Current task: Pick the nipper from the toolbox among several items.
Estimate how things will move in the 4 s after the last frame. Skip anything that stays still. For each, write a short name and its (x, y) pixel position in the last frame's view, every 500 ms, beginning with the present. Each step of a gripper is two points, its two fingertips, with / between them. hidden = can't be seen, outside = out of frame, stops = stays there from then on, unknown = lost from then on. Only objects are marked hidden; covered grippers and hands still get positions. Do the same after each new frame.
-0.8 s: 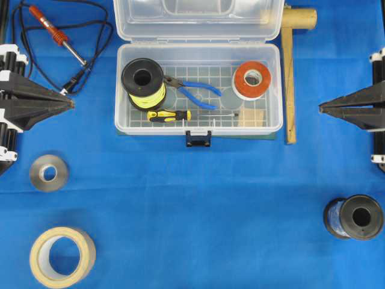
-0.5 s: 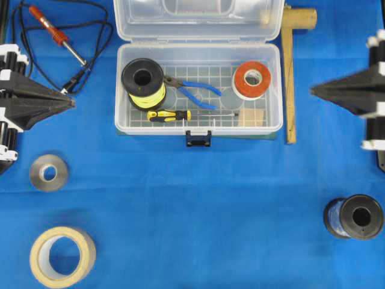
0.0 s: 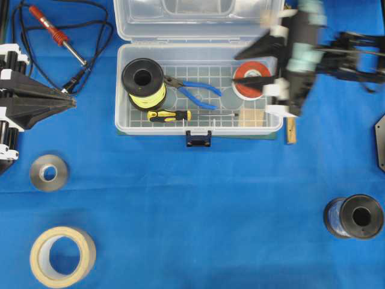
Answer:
blue-handled nipper: (193, 92) (193, 92) (193, 92) (193, 90) (194, 127) (195, 165) (196, 194) (198, 194) (199, 194)
robot's right gripper: (234, 83)/(240, 54) (200, 90)/(205, 62) (196, 92)/(199, 77) (197, 84)/(199, 76) (212, 70)/(214, 60) (209, 170)/(208, 159) (206, 193)/(206, 184) (210, 204)/(212, 168) (255, 168)/(254, 126)

